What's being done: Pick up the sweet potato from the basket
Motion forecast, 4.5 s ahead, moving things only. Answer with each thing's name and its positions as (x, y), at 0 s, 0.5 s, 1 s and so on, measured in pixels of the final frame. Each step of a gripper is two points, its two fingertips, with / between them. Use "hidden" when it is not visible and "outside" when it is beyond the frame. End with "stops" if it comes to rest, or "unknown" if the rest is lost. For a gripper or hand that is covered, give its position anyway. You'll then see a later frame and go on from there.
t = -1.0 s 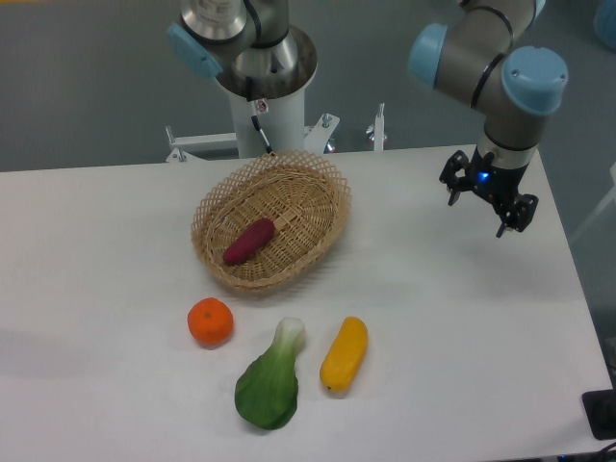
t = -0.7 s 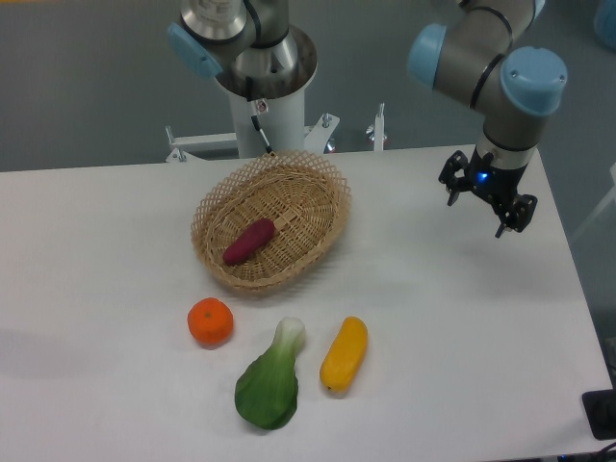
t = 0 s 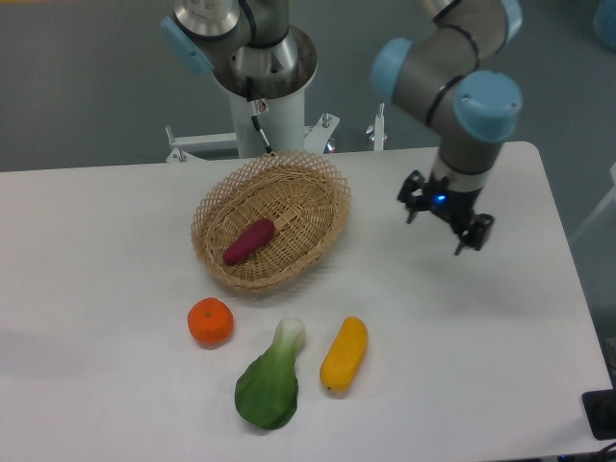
purple sweet potato: (249, 241) (249, 241) (249, 241) (249, 242) (248, 246) (269, 240) (339, 222) (417, 199) (469, 205) (491, 212)
gripper: (460, 250)/(415, 221) (367, 249)/(328, 218) (289, 248)/(254, 216) (275, 245)/(240, 215) (258, 243)/(250, 236) (274, 236)/(272, 234) (348, 216)/(347, 216) (426, 191)/(424, 190) (476, 199)/(474, 197) (501, 207)/(498, 205)

